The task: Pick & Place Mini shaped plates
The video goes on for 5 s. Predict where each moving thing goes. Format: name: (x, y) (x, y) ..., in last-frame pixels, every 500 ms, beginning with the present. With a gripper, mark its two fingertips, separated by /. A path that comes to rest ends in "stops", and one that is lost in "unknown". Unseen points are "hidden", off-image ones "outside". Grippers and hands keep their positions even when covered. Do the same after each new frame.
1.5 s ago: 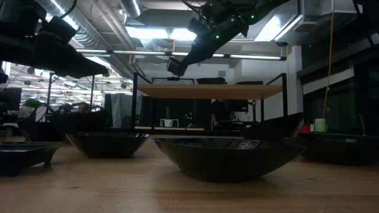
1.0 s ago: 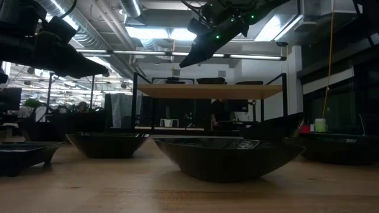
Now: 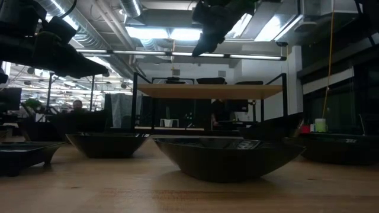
robot's right gripper: (195, 57)/(194, 58) (203, 53)/(198, 59) (234, 48)/(225, 58) (226, 45)/(219, 53) (216, 42)/(209, 49) (219, 42)/(213, 51) (242, 94)/(238, 98) (259, 98)/(252, 101) (280, 96)/(268, 99) (286, 109)/(274, 110) (278, 116)/(268, 116)

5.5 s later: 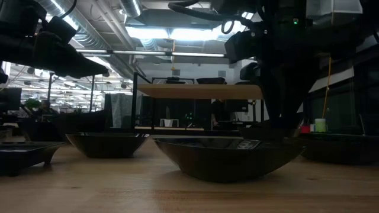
black oval dish: (275, 127) (274, 128) (271, 130) (271, 131) (271, 131) (271, 131) (269, 132) (261, 131) (256, 128) stops
black rectangular dish: (266, 135) (266, 135) (266, 135) (266, 135) (266, 135) (266, 135) (265, 135) (256, 135) (252, 135) stops
robot's right gripper: (280, 124)/(269, 122) (275, 124)/(266, 122) (270, 123)/(269, 123) (269, 121)/(266, 120) (276, 131)/(265, 128) (270, 128)/(262, 126) (265, 127)/(261, 126) (263, 127)/(263, 127) (254, 113)/(253, 113) (250, 105)/(248, 105) (262, 120)/(252, 116)

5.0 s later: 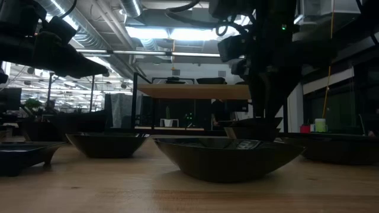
black oval dish: (256, 128) (256, 128) (256, 128) (256, 128) (256, 128) (256, 128) (255, 127) (252, 126) (254, 122) (250, 101) (238, 59)
robot's right gripper: (262, 120)/(252, 116) (258, 121)/(250, 118) (258, 124)/(250, 120) (258, 124)/(250, 120) (259, 126)/(251, 122) (257, 129)/(249, 125) (254, 126)/(246, 122) (252, 124)/(248, 123) (254, 121)/(254, 121) (252, 95)/(252, 95) (240, 45)/(240, 45)

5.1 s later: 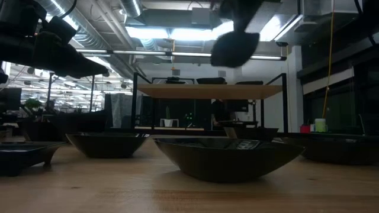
black oval dish: (235, 50) (238, 57) (242, 65) (245, 74) (249, 83) stops
robot's right gripper: (234, 38)/(234, 38) (230, 44)/(230, 44) (246, 72)/(246, 72) (247, 80)/(247, 80) (247, 80)/(246, 79) (239, 75)/(238, 73) (210, 60)/(210, 63) (193, 25)/(189, 34) (223, 19)/(212, 30) (268, 13)/(248, 26) (277, 16)/(253, 31)

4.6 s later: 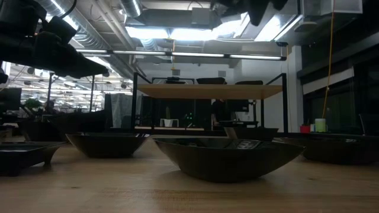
black leaf-shaped dish: (338, 149) (338, 149) (338, 149) (338, 149) (338, 149) (338, 149) (337, 149) (337, 149) (328, 147) (314, 138) (283, 104)
robot's right gripper: (271, 10)/(251, 24) (273, 21)/(250, 36) (295, 43)/(272, 56) (333, 73)/(299, 85) (358, 108)/(317, 115) (349, 117)/(318, 119) (355, 139)/(322, 137) (354, 157)/(329, 152) (342, 154)/(338, 153) (334, 131)/(333, 131) (293, 81)/(293, 81)

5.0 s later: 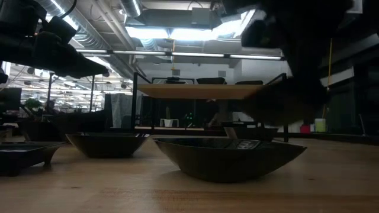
black leaf-shaped dish: (283, 104) (247, 62) (225, 52) (224, 49) (234, 57) (247, 67) (255, 74) (251, 82) stops
robot's right gripper: (293, 81)/(293, 81) (247, 45)/(247, 45) (225, 46)/(225, 46) (224, 45)/(225, 45) (230, 55)/(230, 55) (245, 67)/(245, 67) (251, 74)/(252, 74) (246, 76)/(248, 74) (243, 76)/(245, 73) (238, 70)/(239, 70) (237, 60)/(237, 61)

